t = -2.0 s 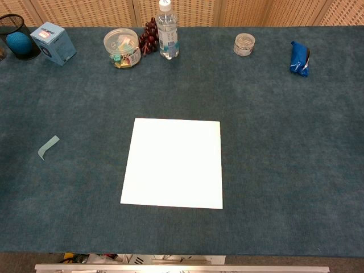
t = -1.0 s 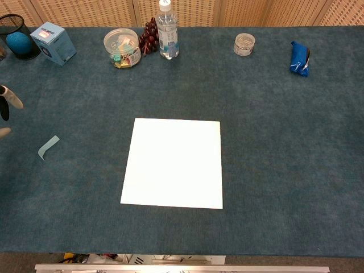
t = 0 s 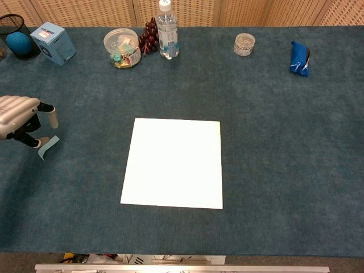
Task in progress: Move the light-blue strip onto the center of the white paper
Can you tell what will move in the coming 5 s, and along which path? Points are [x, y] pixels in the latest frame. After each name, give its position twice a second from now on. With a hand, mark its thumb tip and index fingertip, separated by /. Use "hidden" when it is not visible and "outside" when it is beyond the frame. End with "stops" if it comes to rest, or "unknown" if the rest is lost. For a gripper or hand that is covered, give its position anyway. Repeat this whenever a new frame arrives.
light-blue paper strip: [48, 146] [48, 146] [44, 147] [43, 147] [43, 147] [40, 148] [40, 148] [40, 148] [38, 149] stops
left robot hand: [48, 139]/[55, 127] [63, 141]/[57, 133] [59, 141]/[52, 134] [55, 140]/[48, 133] [42, 145]/[42, 132] [31, 152]/[39, 135] [37, 156]/[47, 139] [35, 155]/[51, 125] [35, 158]/[49, 130] [34, 158]/[46, 136] [34, 158]/[45, 139]

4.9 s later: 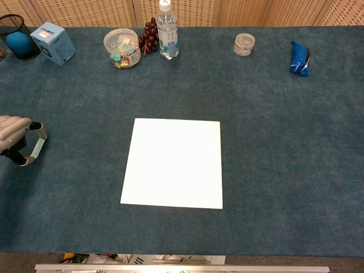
light-blue paper strip: [37, 150] [36, 151] [34, 153] [30, 155] [29, 156] [28, 156] [32, 151] [49, 131] [91, 131] [134, 143] [159, 155]
left robot hand: [34, 158]/[45, 138] [34, 159]/[43, 140] [34, 158]/[41, 142] [31, 156]/[36, 143] [28, 154]/[32, 144] [27, 152]/[28, 143] [30, 146]/[29, 139] [41, 129]/[42, 126] [83, 128]/[82, 127] [129, 139]/[129, 137] [155, 151]/[157, 149]

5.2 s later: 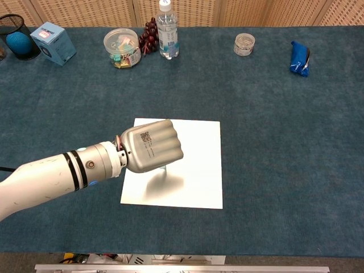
light-blue paper strip: [165, 159] [170, 162] stops
left robot hand: [161, 155]/[163, 153] [163, 153]/[181, 156] [154, 140]/[181, 131] [100, 114]/[127, 90] [56, 104]/[74, 72] [36, 104]/[50, 70] [29, 107]/[43, 73] [27, 110]/[41, 76] stops
right robot hand: outside outside outside [363, 37]/[345, 24] [302, 73]/[258, 74] [242, 108]/[204, 115] [207, 139]/[178, 147] [191, 156]/[168, 163] [185, 159]/[166, 165] [186, 160]/[169, 165] [185, 161]/[169, 166]

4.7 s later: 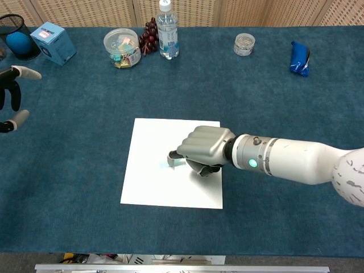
left robot hand: [28, 111]/[42, 78] [26, 111]/[39, 77] [25, 111]/[37, 77] stops
right robot hand: [187, 160]/[171, 165] [183, 161]/[167, 166] [178, 162]/[163, 167] [173, 161]/[158, 167] [171, 160]/[156, 165] [173, 162]/[158, 167] [174, 161]/[160, 165] [176, 160]/[161, 164] [179, 160]/[164, 165] [180, 159]/[166, 164] [182, 162]/[167, 167]

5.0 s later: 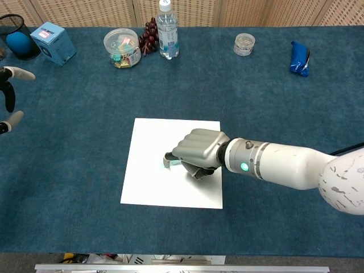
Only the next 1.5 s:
left robot hand: [23, 113]/[35, 78] [19, 109]/[31, 74] [13, 104]/[23, 69] [1, 97]/[7, 59]
right robot hand: [182, 162]/[167, 167] [190, 144]/[172, 147] [214, 118]/[192, 119] [288, 72]/[257, 71]

